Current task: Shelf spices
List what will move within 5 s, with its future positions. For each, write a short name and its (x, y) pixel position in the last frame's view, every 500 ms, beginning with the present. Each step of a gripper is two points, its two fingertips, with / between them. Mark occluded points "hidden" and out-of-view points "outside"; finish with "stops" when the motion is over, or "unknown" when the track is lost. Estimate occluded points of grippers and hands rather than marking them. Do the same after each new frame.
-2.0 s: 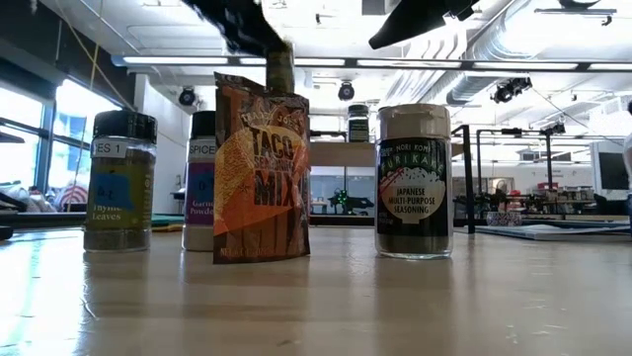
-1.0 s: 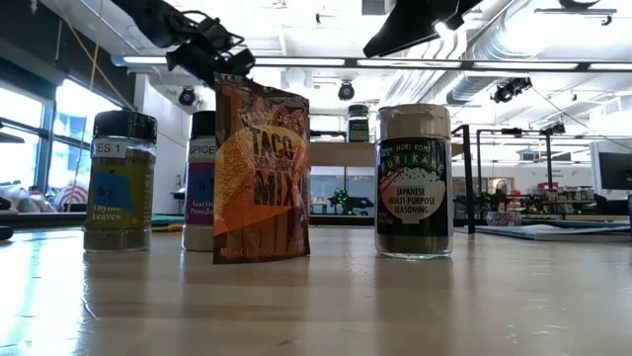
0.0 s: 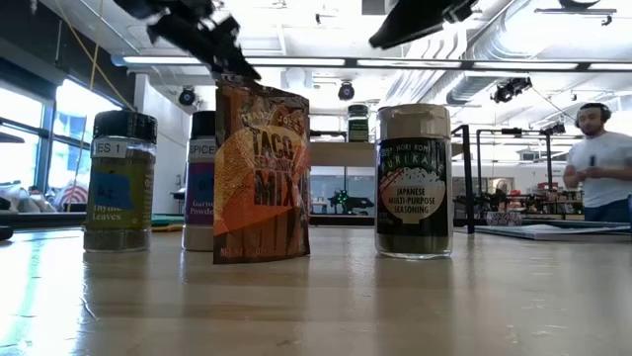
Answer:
thyme jar with blue tape: (120, 181) (120, 181) (120, 181) (120, 181) (120, 181) (126, 182) (132, 126) (263, 32) (302, 86) (303, 111) (301, 120)
robot's left gripper: (257, 84)/(263, 79) (226, 50)/(228, 37) (174, 85)/(160, 64) (128, 155)/(89, 135) (143, 153)/(96, 129) (167, 153)/(135, 132) (177, 92)/(152, 69) (277, 4)/outside (307, 68)/(314, 61) (309, 100)/(317, 94) (307, 112)/(314, 106)
robot's right gripper: (371, 44)/(380, 46) (382, 34)/(389, 40) (381, 37)/(389, 42) (377, 34)/(386, 39) (376, 34)/(385, 40) (376, 35)/(385, 40) (376, 35)/(385, 40) (376, 35)/(385, 40) (374, 39)/(384, 44) stops

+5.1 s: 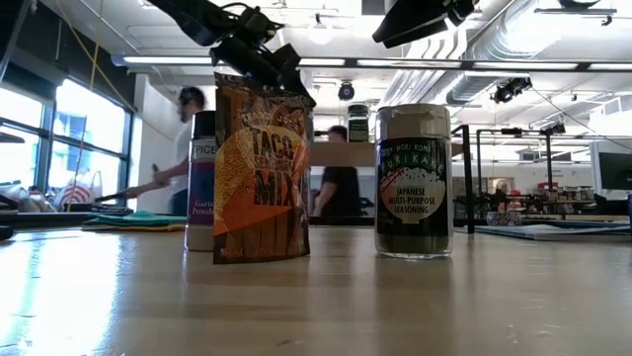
robot's left gripper: (307, 112)/(314, 106) (305, 114)/(313, 108) (304, 116)/(312, 109) (301, 110)/(310, 106) (296, 111)/(305, 110) (297, 102)/(306, 102) (278, 53)/(285, 49) (243, 47)/(245, 35) (217, 71)/(219, 60) (203, 70)/(199, 57) (189, 96)/(188, 89)
robot's right gripper: (374, 40)/(384, 45) (374, 40)/(384, 45) (374, 40)/(383, 45) (374, 40)/(383, 46) (376, 42)/(385, 48) (376, 42)/(385, 48) (400, 19)/(404, 26) outside outside (423, 6)/(396, 57) (395, 108)/(378, 130)

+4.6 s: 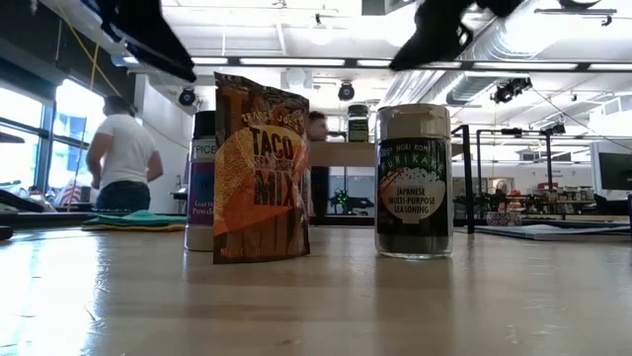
furikake seasoning jar: (414, 182) (414, 182) (413, 178) (387, 141) (315, 61) (311, 97) (314, 105) (317, 113) (321, 120) (329, 124) (330, 124)
robot's left gripper: (198, 78)/(196, 67) (189, 97)/(187, 89) (189, 97)/(188, 89) (189, 97)/(188, 89) (190, 95)/(189, 88) (198, 87)/(197, 78) stops
robot's right gripper: (414, 28)/(390, 72) (400, 113)/(383, 134) (405, 143)/(389, 154) (361, 88)/(356, 107) (306, 27)/(313, 43) (299, 80)/(308, 90) (306, 99)/(316, 106) (310, 103)/(321, 108) (311, 106)/(320, 107) (318, 111)/(325, 108) (312, 102)/(318, 99)

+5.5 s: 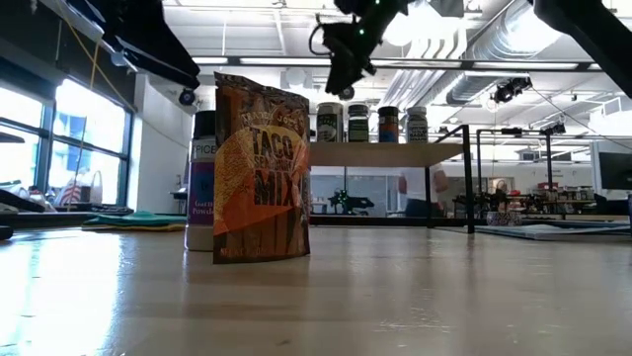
purple garlic powder jar: (214, 181) (214, 181) (214, 181) (214, 181) (214, 181) (214, 181) (214, 181) (214, 181) (215, 162) (255, 69) (285, 75)
robot's left gripper: (201, 84)/(200, 73) (202, 83)/(201, 72) (202, 83)/(201, 72) (194, 75)/(193, 64) (173, 97)/(166, 76) (206, 93)/(183, 68) (235, 116)/(214, 94) (243, 137)/(224, 116) (240, 127)/(226, 110) (263, 36)/(258, 18) (296, 50)/(300, 43)
robot's right gripper: (326, 92)/(332, 94) (321, 106)/(321, 106) (320, 100)/(320, 100) (321, 33)/(321, 33) outside (293, 1)/(293, 1) (290, 12)/(290, 12) (290, 12)/(290, 12) (289, 9)/(289, 9) outside outside

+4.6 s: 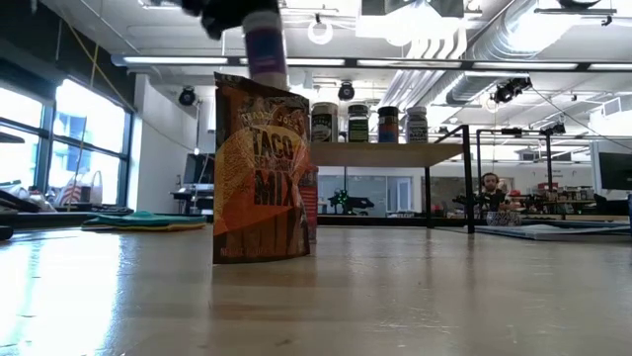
purple garlic powder jar: (265, 46) (290, 82) (291, 105) hidden hidden hidden hidden hidden hidden hidden hidden
robot's left gripper: (273, 17)/outside (297, 62)/(302, 55) (298, 102)/(304, 94) (299, 99)/(306, 93) (298, 78)/(305, 73) (258, 70)/(260, 65) (214, 116)/(204, 99) (227, 180)/(218, 168) (276, 159)/(267, 140) (294, 163)/(285, 142) (240, 131)/(232, 119)
robot's right gripper: outside outside outside outside outside (364, 52)/(364, 52) (348, 98)/(349, 107) (302, 138)/(315, 149) (279, 143)/(300, 148) (287, 148)/(304, 151) (284, 159)/(295, 164)

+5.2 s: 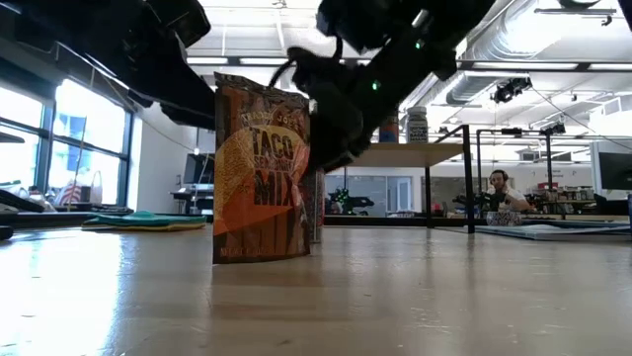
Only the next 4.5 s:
red paprika tin: (298, 204) (299, 194) (309, 145) (335, 98) (336, 116) (332, 115) (333, 121) stops
robot's right gripper: (283, 179)/(294, 181) (278, 183)/(289, 185) (294, 108)/(301, 118) (331, 86)/(338, 95) (329, 108)/(337, 115) (324, 102)/(332, 104) (324, 113)/(331, 115) (321, 109)/(331, 109) (325, 68)/(336, 69) (339, 111)/(340, 111)

